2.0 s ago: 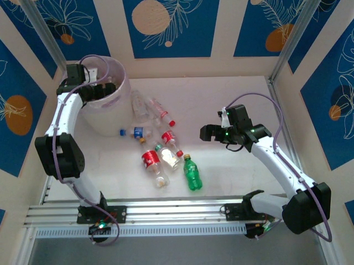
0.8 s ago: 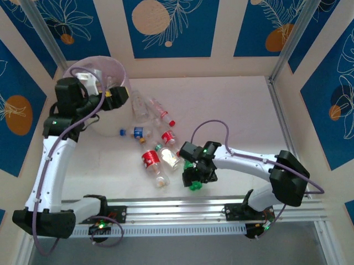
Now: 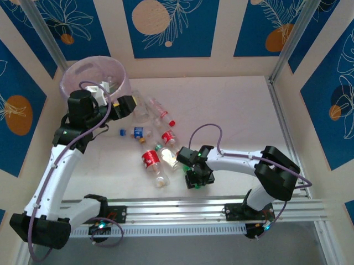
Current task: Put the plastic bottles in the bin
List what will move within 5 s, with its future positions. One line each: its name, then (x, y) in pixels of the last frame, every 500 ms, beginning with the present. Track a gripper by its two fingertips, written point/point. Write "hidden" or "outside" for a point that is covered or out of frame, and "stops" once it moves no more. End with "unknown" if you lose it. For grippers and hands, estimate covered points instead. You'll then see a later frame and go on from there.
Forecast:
green plastic bottle: (191, 172) (201, 146) (199, 136) (197, 125) (196, 124) (196, 124) (185, 112) (159, 82) (138, 67) (125, 76) (113, 85)
robot's left gripper: (120, 105)/(135, 100) (133, 110)/(147, 104) (170, 119)/(183, 118) (189, 124)/(201, 124) (194, 126)/(203, 126) (195, 126)/(202, 126) (195, 126)/(202, 126) (185, 99)/(192, 100) (108, 54)/(117, 53) (104, 77)/(112, 75) (109, 93)/(117, 91)
robot's right gripper: (194, 185)/(205, 182) (199, 162)/(210, 161) (197, 143)/(206, 143) (191, 141)/(199, 140) (190, 140)/(197, 139) (189, 139)/(197, 139) (192, 138)/(205, 137) (204, 134)/(219, 135) (206, 136)/(221, 138) (207, 138)/(222, 140) (207, 139)/(223, 141)

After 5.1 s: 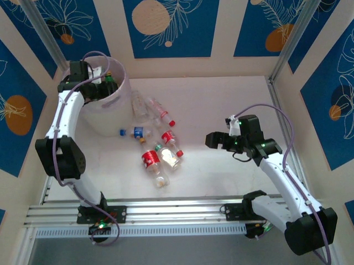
cola bottle with yellow cap: (153, 164) (153, 164) (153, 164) (153, 164) (153, 164) (148, 166) (143, 168) stops
robot's left gripper: (109, 94)/(117, 91) (109, 95)/(120, 92) (107, 95)/(122, 91) (99, 82)/(117, 80) (101, 97)/(121, 96) (125, 120)/(142, 118) (138, 124)/(153, 120) (144, 122)/(159, 118) (149, 122)/(163, 116) stops
robot's right gripper: (207, 140)/(223, 142) (208, 141)/(223, 143) (208, 141)/(223, 143) (190, 147)/(206, 144) (176, 148)/(187, 145) (173, 151)/(185, 148) (176, 152)/(185, 149) (179, 146)/(187, 144) (177, 146)/(191, 142) (171, 145)/(182, 141) (172, 143)/(181, 139)

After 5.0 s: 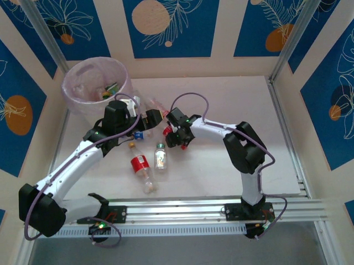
cola bottle with red cap: (168, 131) (172, 122) (177, 118) (177, 115) (177, 111) (170, 92) (102, 63) (85, 68) (93, 80) (100, 90) (100, 93)
robot's left gripper: (147, 121)/(161, 116) (152, 119)/(165, 113) (161, 118)/(172, 111) (164, 117)/(171, 112) (168, 111)/(174, 108) (165, 82)/(171, 81) (91, 52)/(97, 49) (66, 58)/(72, 54) (84, 71)/(91, 69) (94, 84)/(101, 82) (95, 87)/(107, 84)
robot's right gripper: (172, 143)/(181, 140) (179, 135)/(188, 132) (179, 141)/(188, 138) (176, 140)/(185, 138) (178, 140)/(194, 136) (202, 126)/(220, 127) (204, 130)/(222, 133) (203, 131)/(221, 134) (200, 134)/(218, 137) stops

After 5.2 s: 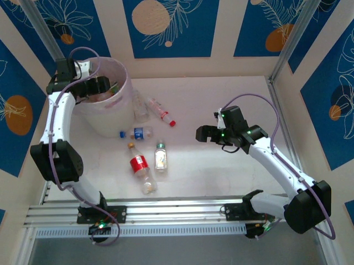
cola bottle with yellow cap: (142, 169) (142, 169) (142, 169) (142, 169) (142, 169) (139, 171) (148, 161) (159, 149) (130, 103) (100, 58) (100, 69)
robot's left gripper: (94, 88)/(109, 85) (85, 79)/(104, 76) (103, 90)/(120, 88) (119, 122)/(136, 120) (123, 162)/(140, 157) (131, 174)/(146, 166) (135, 171)/(146, 166) (156, 150)/(166, 149) (157, 80)/(168, 83) (96, 54)/(108, 54) (98, 75)/(108, 76)
robot's right gripper: (199, 135)/(217, 137) (192, 135)/(210, 134) (175, 124)/(189, 120) (167, 122)/(180, 118) (184, 114)/(201, 114) (198, 131)/(215, 132) (199, 131)/(216, 133) (199, 130)/(216, 132) (205, 132)/(222, 134) (213, 136)/(231, 140) (216, 135)/(233, 139)

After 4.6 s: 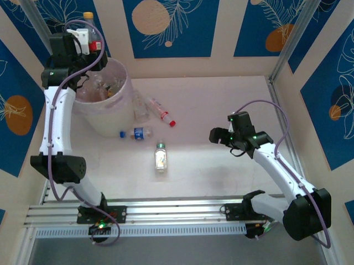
cola bottle with yellow cap: (95, 49) (100, 74) (100, 76) (104, 85) stops
robot's left gripper: (91, 55)/(103, 55) (98, 79)/(108, 80) (95, 74)/(110, 75) (92, 65)/(103, 65) (101, 81)/(108, 80) (87, 67)/(102, 67) (107, 98)/(124, 99) (149, 142)/(163, 143) (156, 148)/(169, 148) (159, 150)/(171, 150) (163, 148)/(172, 148)

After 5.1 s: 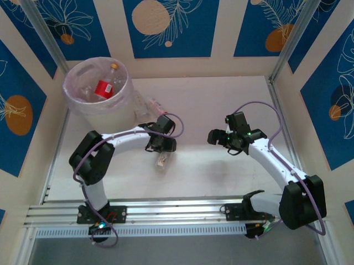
clear bottle with white cap: (164, 155) (172, 129) (161, 104) (110, 65) (88, 60) (86, 74) (90, 77) (93, 78) (95, 77) stops
robot's left gripper: (164, 148)/(172, 148) (170, 126)/(177, 127) (166, 106)/(172, 107) (97, 49)/(103, 47) (71, 45)/(78, 43) (82, 63)/(89, 64) (88, 65)/(95, 67) (90, 66)/(109, 70) (87, 62)/(104, 63) (96, 66)/(105, 66) (95, 68)/(108, 68)

